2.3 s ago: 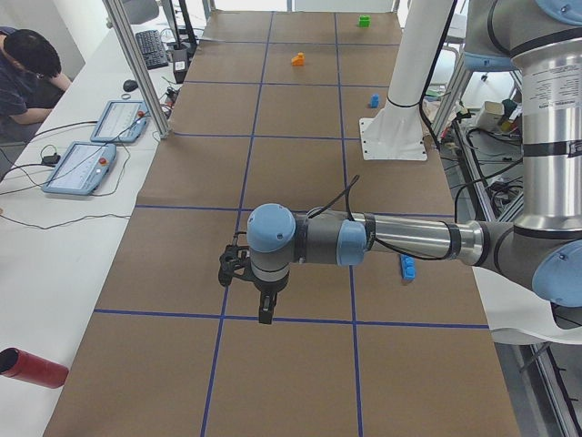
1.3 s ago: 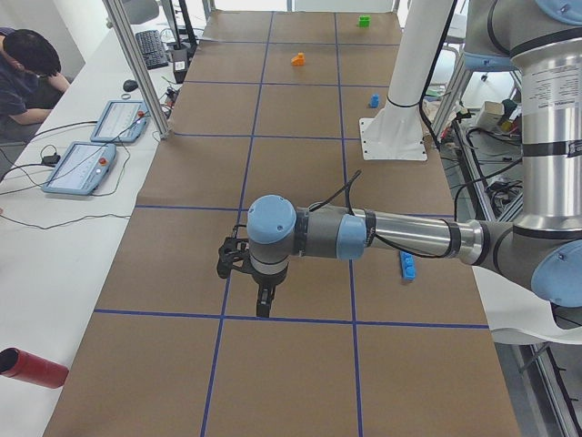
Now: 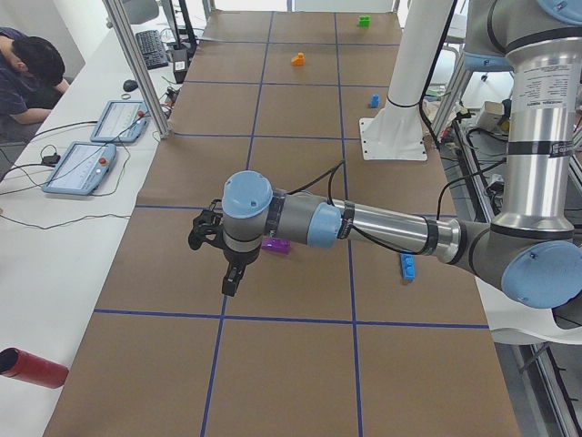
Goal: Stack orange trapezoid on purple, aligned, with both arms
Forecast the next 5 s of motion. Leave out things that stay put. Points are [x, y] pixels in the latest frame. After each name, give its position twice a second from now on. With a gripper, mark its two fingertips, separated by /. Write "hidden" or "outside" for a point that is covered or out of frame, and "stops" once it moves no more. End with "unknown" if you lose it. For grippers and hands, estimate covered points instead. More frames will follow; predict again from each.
purple trapezoid block: [276, 245] [276, 245] [276, 245] [276, 245] [276, 245] [276, 239] [278, 205] [280, 171] [282, 143] [284, 140] [286, 136]
robot's left gripper: [232, 289]/[245, 258] [242, 270]/[254, 243] [265, 261]/[272, 237] [280, 252]/[287, 230] [280, 255]/[288, 237] [280, 251]/[284, 242] [283, 225]/[286, 218] [279, 176]/[281, 169] [290, 145]/[290, 139] [292, 138]/[292, 132] [293, 138]/[294, 133]
robot's right gripper: [292, 1]/outside [289, 8]/[286, 4] [284, 22]/[281, 16] [284, 28]/[281, 21] stops

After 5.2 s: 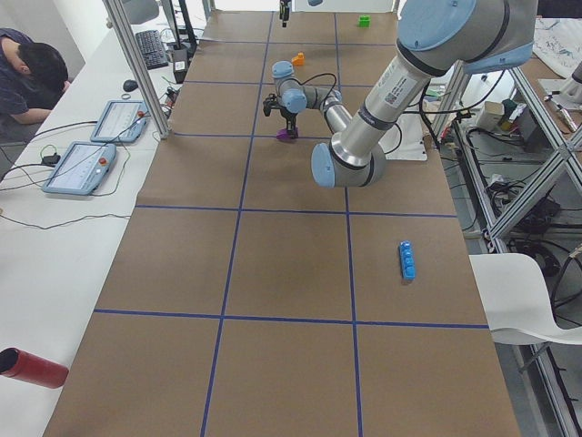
robot's left gripper: [294, 138]/[294, 133] [294, 137]/[295, 132] [295, 138]/[296, 131] [294, 136]/[295, 123] [283, 129]/[287, 114] [253, 165]/[265, 148] [244, 181]/[258, 163] stops
robot's right gripper: [284, 29]/[282, 21] [284, 29]/[282, 22] [284, 29]/[282, 22] [285, 29]/[282, 22] [287, 30]/[286, 23] [293, 45]/[294, 38] [298, 56]/[297, 48] [300, 60]/[299, 52] [301, 61]/[300, 55] stops

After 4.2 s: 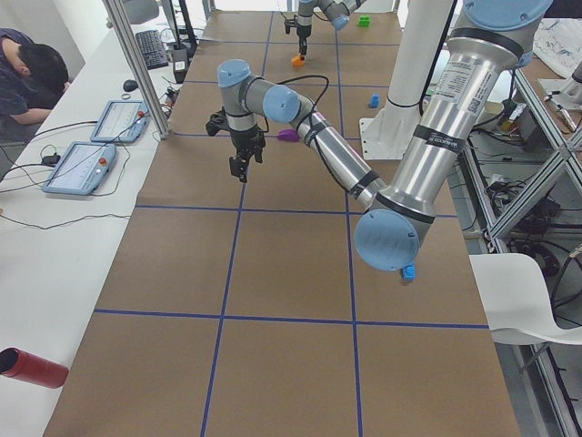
orange trapezoid block: [297, 60] [295, 59] [293, 58] [291, 63] [289, 80] [288, 96] hidden hidden hidden hidden hidden
robot's left gripper: [244, 181]/[259, 163] [244, 182]/[259, 164] [245, 183]/[259, 165] [244, 194]/[259, 175] [244, 211]/[257, 188] stops
robot's right gripper: [302, 62]/[301, 55] [302, 62]/[301, 58] [301, 62]/[301, 58] [292, 58]/[291, 54] [291, 74]/[292, 71] [293, 99]/[294, 94] [293, 112]/[294, 107] [294, 117]/[295, 112] [293, 122]/[294, 117] stops

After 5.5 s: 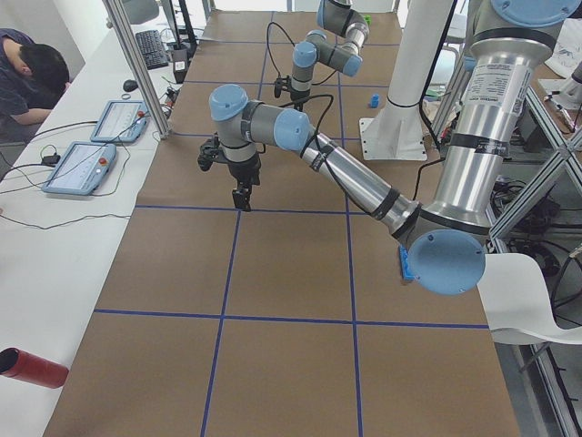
robot's left gripper: [247, 210]/[256, 185] [247, 210]/[256, 185] [247, 210]/[256, 185] [247, 209]/[256, 185] [247, 209]/[256, 185] [247, 209]/[256, 185] [248, 213]/[257, 189] [255, 243]/[265, 217] [259, 286]/[267, 257] [263, 306]/[271, 274] [269, 313]/[277, 280]
robot's right gripper: [296, 125]/[297, 120] [296, 126]/[297, 121] [297, 127]/[297, 122] [298, 129]/[298, 123] [297, 132]/[297, 127] [295, 133]/[296, 119] [278, 112]/[281, 99] [267, 69]/[266, 58] [267, 28]/[263, 19] [283, 12]/[279, 4] [294, 7]/outside

